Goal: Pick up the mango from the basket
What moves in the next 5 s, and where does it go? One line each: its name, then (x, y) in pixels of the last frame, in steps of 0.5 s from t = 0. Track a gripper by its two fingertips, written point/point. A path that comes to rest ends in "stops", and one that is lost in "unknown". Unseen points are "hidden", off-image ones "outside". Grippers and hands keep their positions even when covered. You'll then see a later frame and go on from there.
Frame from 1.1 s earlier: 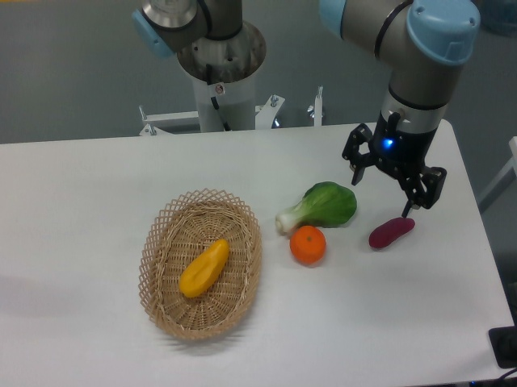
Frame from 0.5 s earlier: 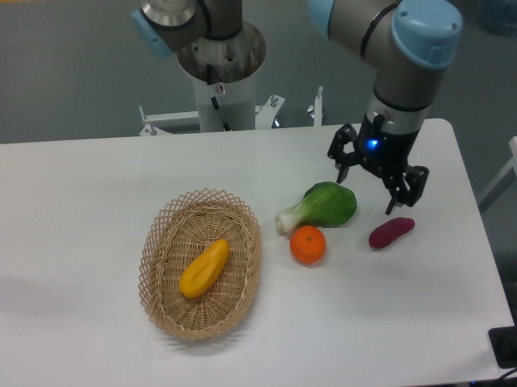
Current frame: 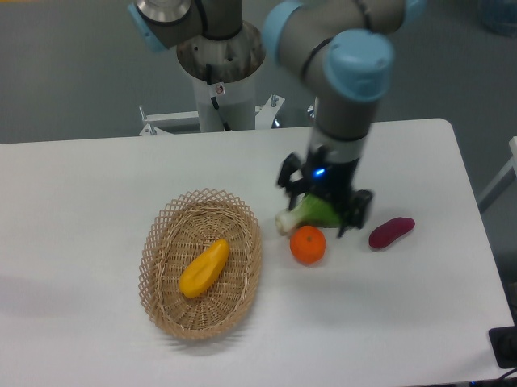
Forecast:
yellow mango: (204, 268) (204, 268) (204, 268) (204, 269) (204, 270) (206, 270) (235, 260) (295, 240) (352, 220) (393, 200) (402, 196)
gripper: (339, 232)/(292, 208) (261, 258)/(218, 238) (222, 275)/(184, 253) (215, 284)/(179, 263) (217, 286)/(184, 266) (208, 284)/(194, 276) (226, 284)/(211, 275) (289, 268)/(271, 258) (368, 223)/(350, 211) (409, 207)/(391, 194) (415, 205)/(397, 192)

